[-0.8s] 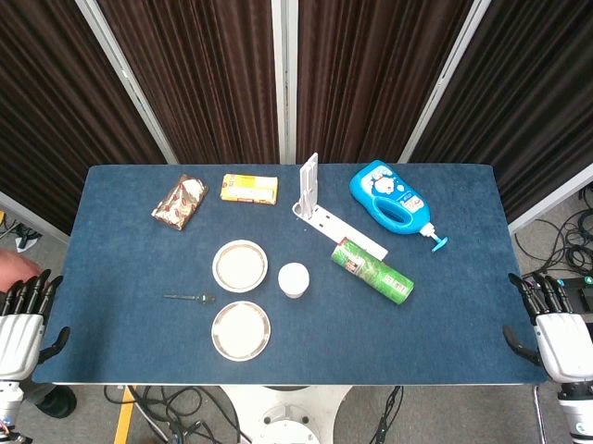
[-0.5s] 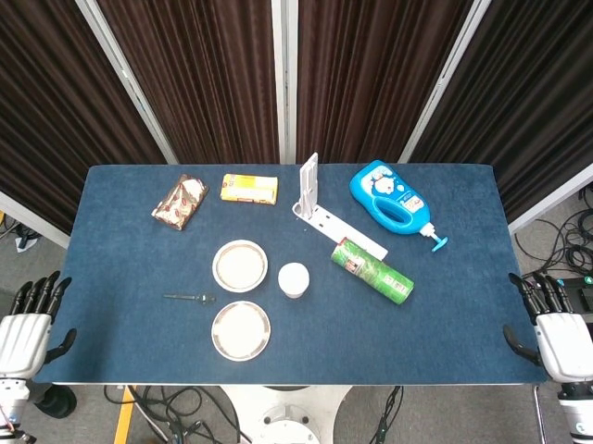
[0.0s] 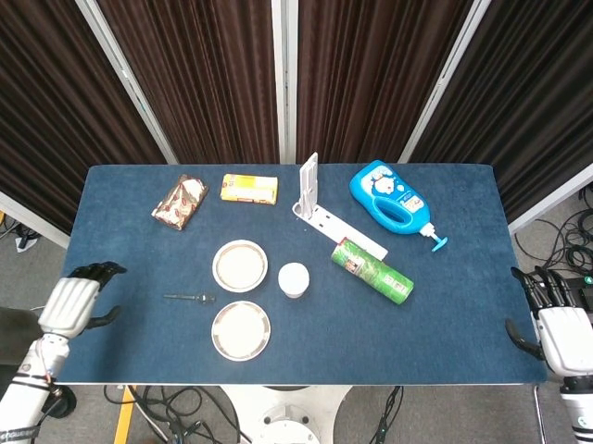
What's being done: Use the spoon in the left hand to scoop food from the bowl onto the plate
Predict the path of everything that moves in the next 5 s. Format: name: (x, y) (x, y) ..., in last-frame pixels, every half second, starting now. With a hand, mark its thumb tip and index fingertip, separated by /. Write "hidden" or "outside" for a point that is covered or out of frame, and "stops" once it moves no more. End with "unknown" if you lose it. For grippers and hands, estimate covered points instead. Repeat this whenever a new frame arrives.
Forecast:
clear plastic spoon: (190, 298) (190, 298) (190, 298) (190, 298) (190, 298) (188, 298) (186, 293) (191, 273) (205, 253) (214, 250) (222, 258)
left robot hand: (119, 307)/(126, 270) (168, 302)/(172, 283) (180, 302)/(184, 287) (180, 302)/(183, 290) (180, 302)/(182, 291) (179, 301)/(180, 291) (176, 295)/(178, 286) (179, 275)/(183, 264) (196, 255)/(201, 243) (211, 254)/(218, 244) (215, 261)/(222, 251)
right robot hand: (507, 321)/(512, 268) (508, 319)/(514, 267) (511, 320)/(516, 268) (512, 322)/(519, 270) (514, 323)/(521, 270) (514, 322)/(521, 270) (515, 321)/(521, 268) (518, 317)/(525, 264) (522, 315)/(529, 261) (524, 316)/(530, 263) (526, 317)/(533, 263)

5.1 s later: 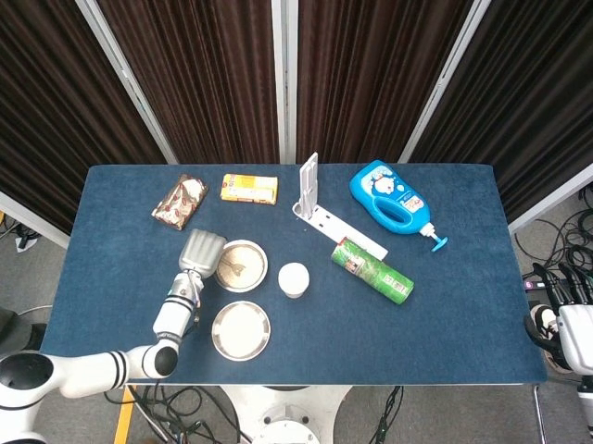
clear plastic spoon: (223, 260) (221, 256) (244, 251) (269, 258) (274, 256) (277, 260) (273, 258) (256, 252) (220, 313) (231, 326) (235, 331)
left robot hand: (216, 263)/(222, 253) (208, 260)/(210, 246) (230, 253)/(233, 241) (259, 258)/(263, 246) (271, 258)/(278, 244) (280, 264)/(289, 254) (277, 262)/(287, 254) (241, 249)/(245, 238) (212, 312)/(216, 299) (219, 328)/(230, 305) (176, 315)/(181, 275)

